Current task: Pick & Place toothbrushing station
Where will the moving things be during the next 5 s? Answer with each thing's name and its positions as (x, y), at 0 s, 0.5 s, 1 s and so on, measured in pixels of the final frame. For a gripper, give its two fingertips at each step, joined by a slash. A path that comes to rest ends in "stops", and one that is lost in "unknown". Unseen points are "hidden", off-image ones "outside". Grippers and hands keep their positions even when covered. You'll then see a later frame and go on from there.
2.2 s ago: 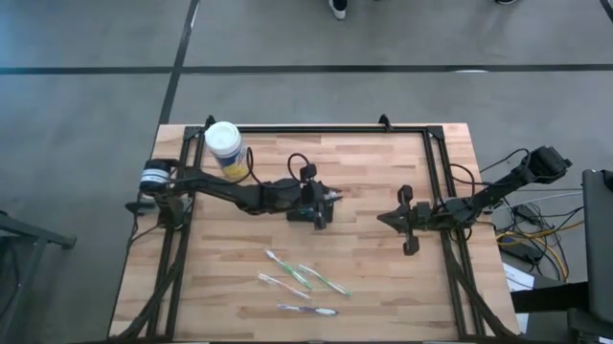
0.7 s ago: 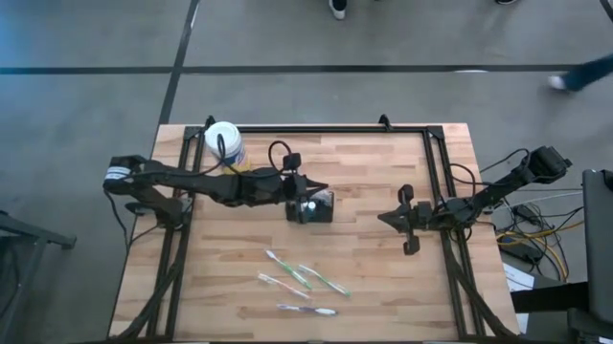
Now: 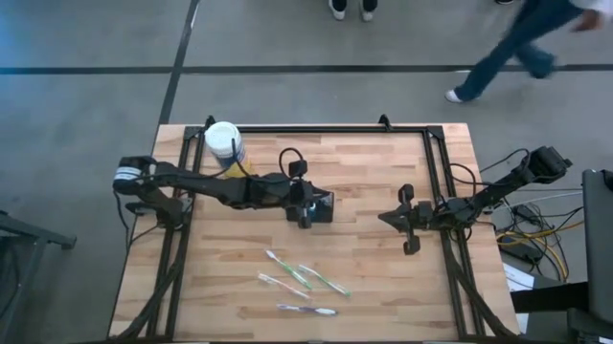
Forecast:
robot's left gripper: (328, 191)/(328, 191) (325, 182)/(326, 186) (250, 171)/(250, 180) (228, 194)/(228, 194) (235, 202)/(235, 202) (240, 210)/(240, 211) (241, 211)/(240, 212) (241, 210)/(241, 211) (241, 207)/(241, 208) stops
robot's right gripper: (378, 216)/(378, 216) (378, 216)/(378, 216) (378, 217)/(378, 217) (375, 212)/(375, 212) (374, 214)/(374, 214) (375, 212)/(375, 212) (375, 212)/(375, 212) (367, 214)/(367, 214) (334, 247)/(334, 246) (308, 275)/(310, 263) (318, 282)/(323, 268)

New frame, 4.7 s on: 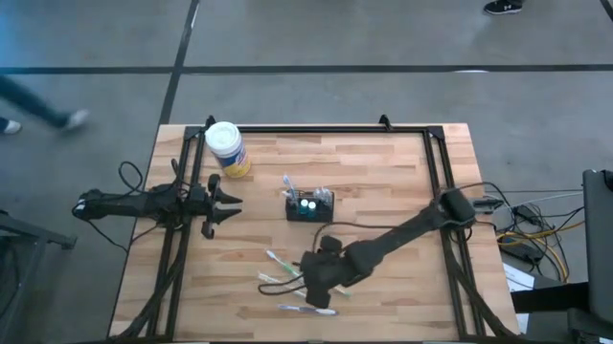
white and green toothbrush: (325, 280) (325, 280) (327, 279) (329, 269) (331, 260) (326, 253) (323, 237) (332, 210) (329, 203) (324, 203) (321, 205)
robot's right gripper: (306, 279)/(310, 265) (320, 285)/(325, 271) (327, 283)/(330, 273) (330, 275)/(330, 275) (324, 263)/(324, 262) (319, 255)/(319, 255) (320, 234)/(320, 234) (330, 211)/(331, 210) (324, 204)/(324, 203) (325, 202)/(325, 201) (322, 207)/(323, 207)

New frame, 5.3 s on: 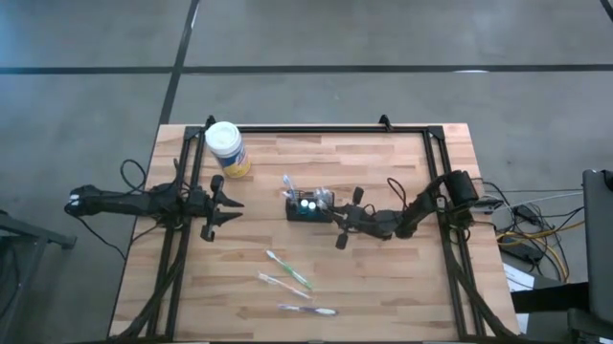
robot's right gripper: (322, 209)/(322, 208) (322, 211)/(322, 210) (320, 215)/(322, 210) (320, 222)/(323, 211) (328, 219)/(331, 206) (340, 218)/(342, 205) (337, 228)/(339, 214) (329, 230)/(332, 216) (323, 219)/(328, 207) (322, 212)/(323, 208) (319, 207)/(319, 205)

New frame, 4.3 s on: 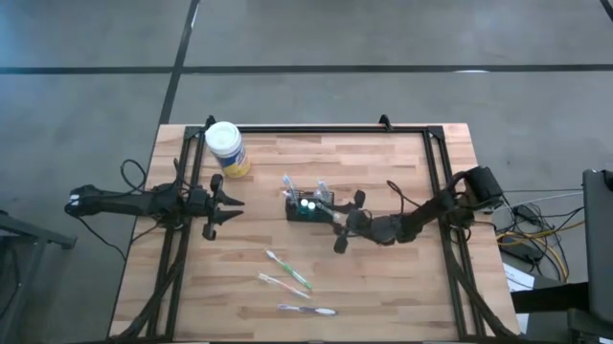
robot's left gripper: (245, 206)/(244, 213) (245, 206)/(244, 214) (245, 206)/(244, 214) (245, 207)/(244, 214) (245, 207)/(244, 214) (245, 206)/(244, 213) (245, 206)/(244, 213) (245, 206)/(244, 214) (249, 213)/(248, 220) (267, 233)/(262, 244) (281, 251)/(273, 265)
robot's right gripper: (321, 215)/(324, 207) (321, 210)/(322, 209) (312, 204)/(313, 202) (304, 210)/(304, 208) (308, 211)/(309, 201) (323, 205)/(326, 191) (363, 196)/(364, 188) (376, 198)/(376, 198) stops

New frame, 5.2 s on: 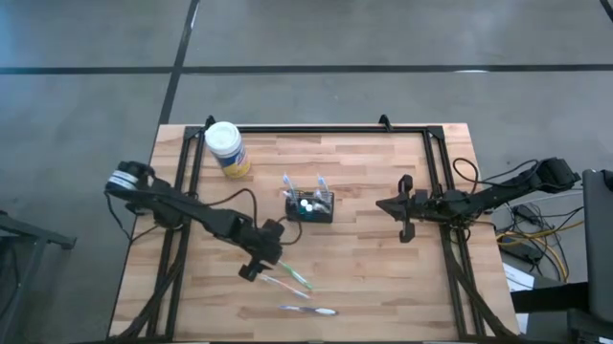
green-handled toothbrush: (289, 269) (290, 270) (290, 259) (292, 240) (293, 224) (291, 218) (290, 217) (289, 217) (287, 216) (277, 218) (271, 217)
robot's left gripper: (281, 254)/(272, 268) (284, 257)/(277, 269) (285, 256)/(285, 257) (283, 237)/(283, 238) (280, 213)/(279, 213) (280, 209)/(280, 209) (279, 210)/(279, 210) (279, 208)/(278, 209) (269, 208)/(267, 214) (236, 212)/(235, 233) (220, 201)/(220, 223)
robot's right gripper: (376, 203)/(376, 203) (375, 202)/(375, 202) (375, 202)/(375, 202) (357, 212)/(356, 206) (323, 228)/(322, 211) (298, 228)/(299, 208) (298, 224)/(298, 219) (297, 220)/(297, 219) (295, 218)/(295, 217) (284, 219)/(284, 218) (269, 213)/(269, 212)

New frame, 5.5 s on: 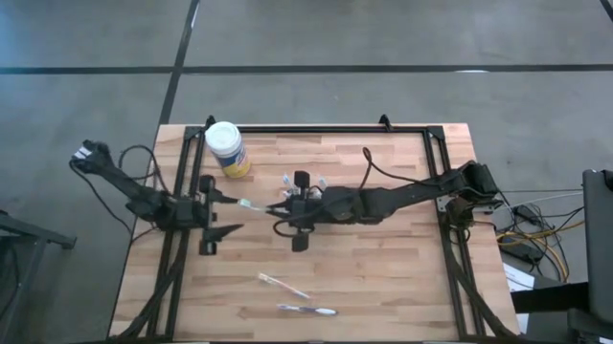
green-handled toothbrush: (268, 211) (270, 215) (270, 214) (267, 214) (261, 213) (268, 209) (278, 204) (287, 202) (293, 203) stops
robot's left gripper: (240, 200)/(241, 223) (258, 203)/(256, 226) (264, 206)/(262, 229) (262, 212)/(262, 224) (263, 214)/(263, 216) (254, 214)/(254, 216) (272, 208)/(272, 210) (295, 199)/(295, 201) (297, 201)/(297, 203) (294, 202)/(294, 203) (297, 206)/(297, 208)
robot's right gripper: (267, 211)/(267, 210) (266, 214)/(266, 213) (265, 213)/(265, 212) (265, 212)/(265, 211) (267, 217)/(267, 212) (303, 213)/(302, 200) (356, 203)/(356, 203) (370, 201)/(370, 201) (376, 200)/(376, 200) stops

